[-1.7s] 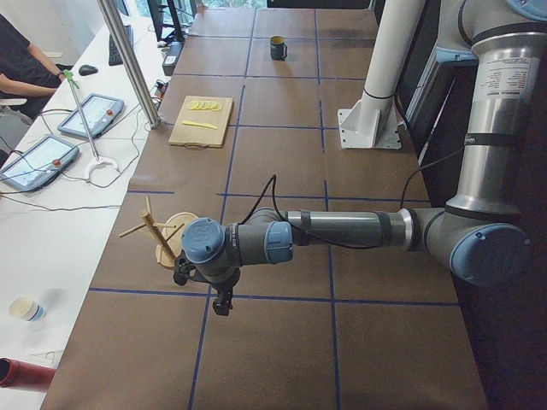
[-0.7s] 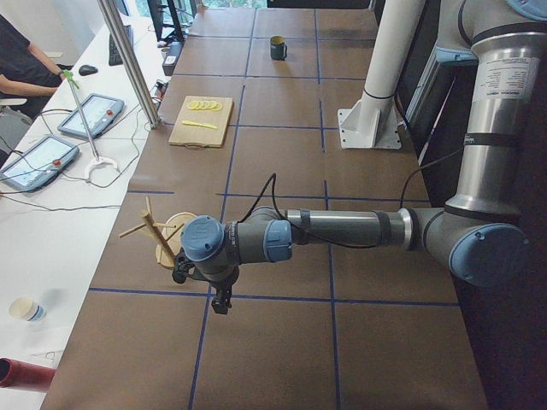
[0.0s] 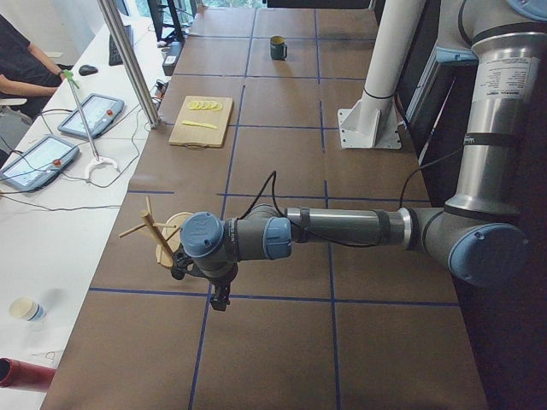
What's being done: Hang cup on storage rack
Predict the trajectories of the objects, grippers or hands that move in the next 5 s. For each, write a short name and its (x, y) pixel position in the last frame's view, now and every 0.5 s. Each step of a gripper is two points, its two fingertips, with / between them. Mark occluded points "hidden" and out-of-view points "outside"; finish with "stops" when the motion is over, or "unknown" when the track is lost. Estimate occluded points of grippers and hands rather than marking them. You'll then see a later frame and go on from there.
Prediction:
dark teal mug: (279, 48) (279, 48) (279, 48) (279, 48) (279, 48) (279, 48) (272, 45) (265, 42) (261, 71) (257, 102) (256, 114)
robot's left gripper: (227, 303)/(235, 271) (228, 303)/(235, 271) (228, 302)/(235, 270) (227, 301)/(235, 269) (227, 300)/(235, 269) (227, 300)/(235, 268) (227, 299)/(235, 268) (226, 297)/(234, 265) (225, 292)/(232, 261) stops
robot's right gripper: (264, 3)/outside (270, 11)/(271, 5) (276, 27)/(277, 20) (276, 38)/(277, 30) (275, 42)/(276, 34) (276, 42)/(276, 39) (275, 36)/(275, 36) (266, 34)/(266, 34) (263, 70)/(263, 70) (260, 97)/(260, 96) (259, 108)/(259, 108)

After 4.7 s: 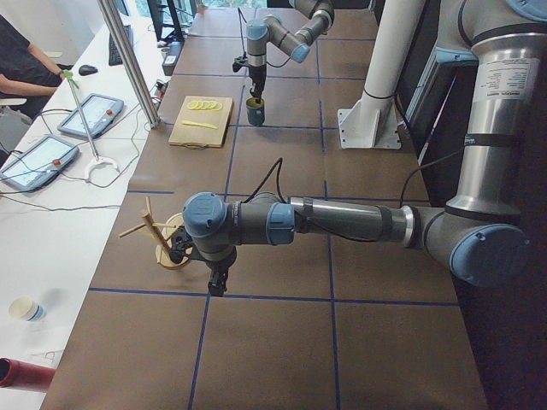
robot's left gripper: (224, 289)/(232, 258) (223, 289)/(231, 257) (222, 288)/(231, 257) (221, 285)/(229, 254) (228, 243)/(242, 216) (239, 195)/(258, 175) (236, 172)/(257, 157) (241, 143)/(260, 131) (254, 128)/(272, 117) (255, 131)/(272, 121) (256, 131)/(274, 122)
robot's right gripper: (258, 103)/(259, 102) (259, 109)/(260, 108) (260, 110)/(261, 109) (254, 108)/(259, 101) (247, 83)/(255, 75) (246, 59)/(254, 52) (246, 38)/(249, 30) (252, 25)/(251, 17) (258, 14)/(255, 8) (264, 6)/(263, 1) (270, 7)/(269, 1)

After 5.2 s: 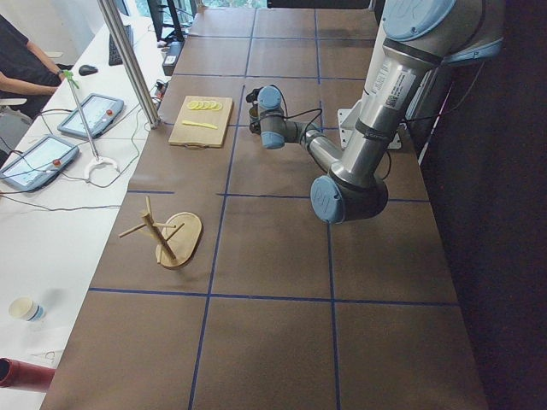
dark teal mug: (259, 120) (259, 120) (259, 120) (259, 120) (258, 118) (244, 116) (226, 113) (206, 112) (182, 114) (173, 125) (166, 139)
robot's left gripper: (257, 131)/(274, 121) (256, 130)/(273, 121) (255, 133)/(271, 125) (256, 133)/(270, 125) (259, 132)/(270, 126) (261, 126)/(265, 123) (244, 120)/(248, 117) (223, 123)/(224, 119) (201, 116)/(201, 111) (192, 117)/(191, 111) (183, 127)/(180, 122)

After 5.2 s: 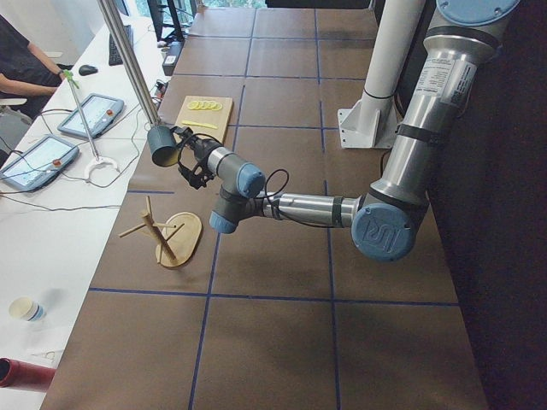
dark teal mug: (163, 145) (154, 155) (144, 166) (137, 176) (145, 188) (153, 200) (152, 205) (150, 209) (147, 214) stops
robot's left gripper: (180, 135)/(177, 131) (165, 151)/(161, 148) (153, 154)/(149, 151) (149, 163)/(145, 161) (157, 176)/(153, 174) (167, 185)/(163, 184) (168, 196)/(163, 195) (170, 200)/(162, 197) (178, 200)/(159, 193) (185, 193)/(166, 185) (176, 186)/(155, 168)

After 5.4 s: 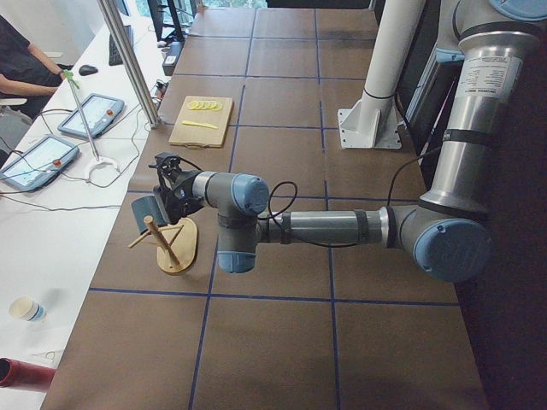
robot's left gripper: (163, 199)/(151, 168) (155, 234)/(156, 200) (161, 276)/(169, 244) (183, 314)/(194, 282) (220, 307)/(226, 276) (233, 309)/(240, 278) (231, 313)/(236, 280) stops

